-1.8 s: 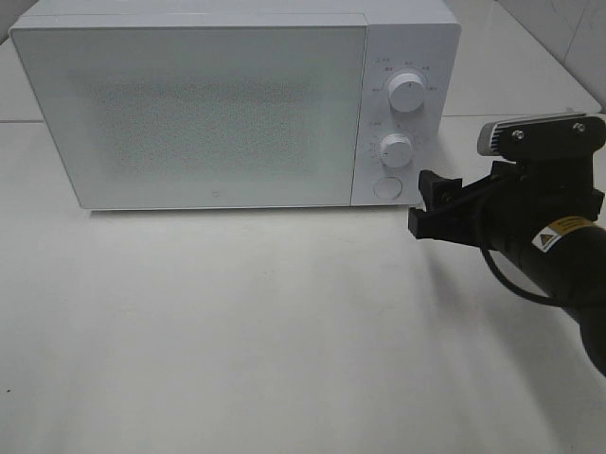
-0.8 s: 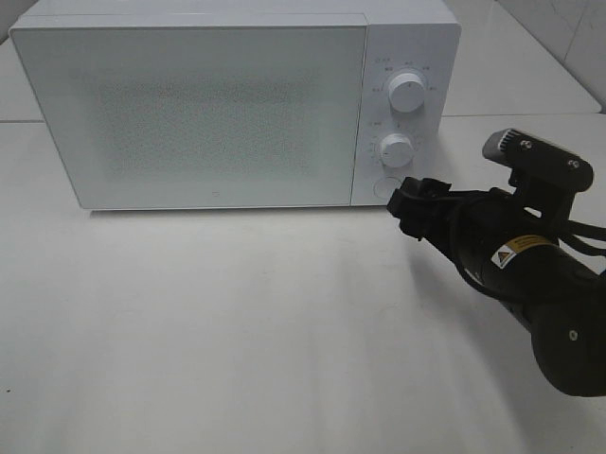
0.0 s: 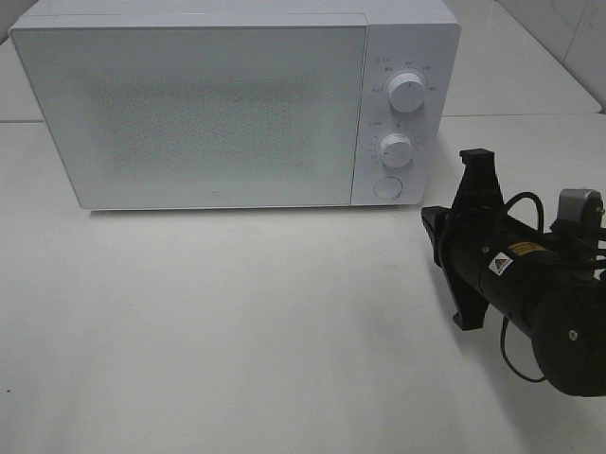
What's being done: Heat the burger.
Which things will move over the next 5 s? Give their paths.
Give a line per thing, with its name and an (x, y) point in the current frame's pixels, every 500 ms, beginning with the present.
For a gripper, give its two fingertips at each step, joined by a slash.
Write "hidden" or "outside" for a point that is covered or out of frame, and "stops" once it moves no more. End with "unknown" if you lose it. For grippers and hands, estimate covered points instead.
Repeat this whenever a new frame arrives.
white microwave door: (199, 114) (199, 114) (199, 114) (199, 114) (199, 114) (199, 114) (198, 119) (192, 144) (141, 194) (111, 218) (105, 222)
right gripper: (435, 213)/(435, 222) (421, 218)/(421, 227) (394, 205)/(394, 212) (386, 191)/(386, 197) (387, 188)/(387, 194) (386, 185)/(386, 192) (385, 184)/(385, 191) (382, 182)/(382, 189) (382, 182)/(382, 188) (381, 187)/(382, 194) (381, 197)/(383, 203)

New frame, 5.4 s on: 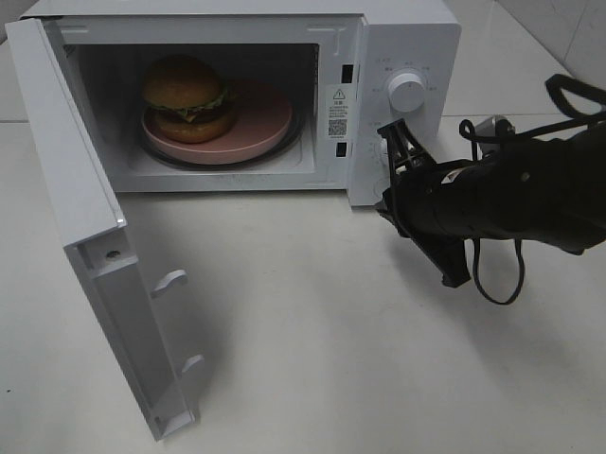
right gripper: (381, 204)/(383, 210) (394, 228)/(399, 233) (408, 251)/(414, 257) (430, 268)/(438, 274) (446, 239)/(454, 225) (429, 229)/(447, 200) (409, 218)/(437, 175) (383, 213)/(408, 156) (333, 201)/(346, 144) (287, 184)/(293, 132) (260, 180)/(267, 128)

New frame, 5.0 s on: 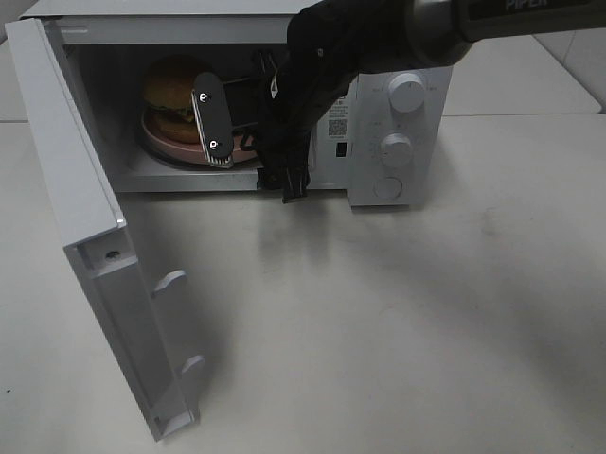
burger with lettuce: (188, 99) (188, 99) (188, 99) (188, 99) (191, 105) (190, 118) (189, 134) (197, 151) (227, 149) (265, 150) (316, 149)
pink plate: (217, 123) (217, 123) (217, 123) (217, 123) (221, 126) (223, 135) (228, 149) (241, 162) (272, 163) (312, 170) (363, 178)
right gripper: (260, 180)/(267, 128) (239, 175)/(246, 125) (227, 170)/(235, 128) (230, 160)/(232, 148) (239, 162)/(240, 151) (249, 171)/(251, 160) (268, 184)/(271, 171) (295, 192)/(298, 180) (336, 198)/(339, 185) (384, 210)/(386, 197) (433, 234)/(433, 218)

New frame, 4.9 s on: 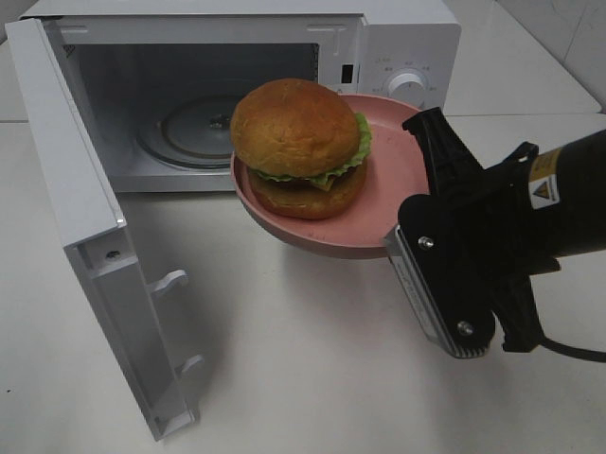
burger with lettuce: (300, 149) (379, 152) (473, 144) (568, 136) hidden hidden hidden hidden hidden hidden hidden
pink plate: (347, 176) (424, 188) (500, 180) (576, 172) (604, 198) (604, 242) (604, 272) (604, 284) stops
right gripper: (424, 221)/(426, 207) (471, 283)/(462, 261) outside outside outside (581, 258)/(587, 245) (573, 274)/(585, 263) (572, 281)/(586, 271) (558, 275)/(587, 264) (534, 255)/(580, 244) (523, 237)/(570, 226)

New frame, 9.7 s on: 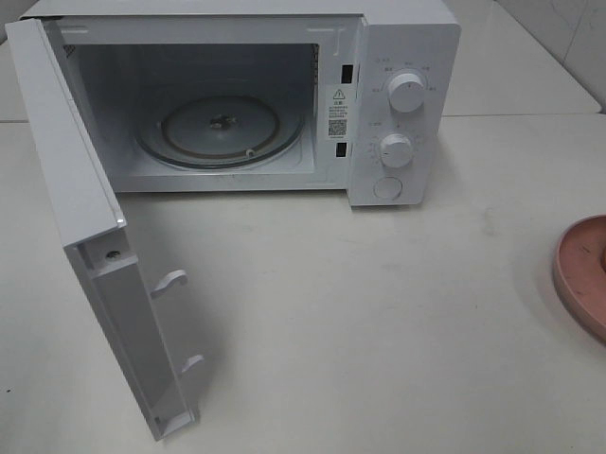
white microwave door: (99, 225) (99, 225) (99, 225) (99, 225) (99, 225) (172, 169) (198, 119) stops
left gripper: outside outside outside outside (34, 156)/(42, 159) (98, 137)/(106, 141) (162, 110)/(171, 113) (218, 111)/(227, 113) (230, 102)/(240, 104) (261, 153)/(276, 156) (242, 241)/(259, 245)

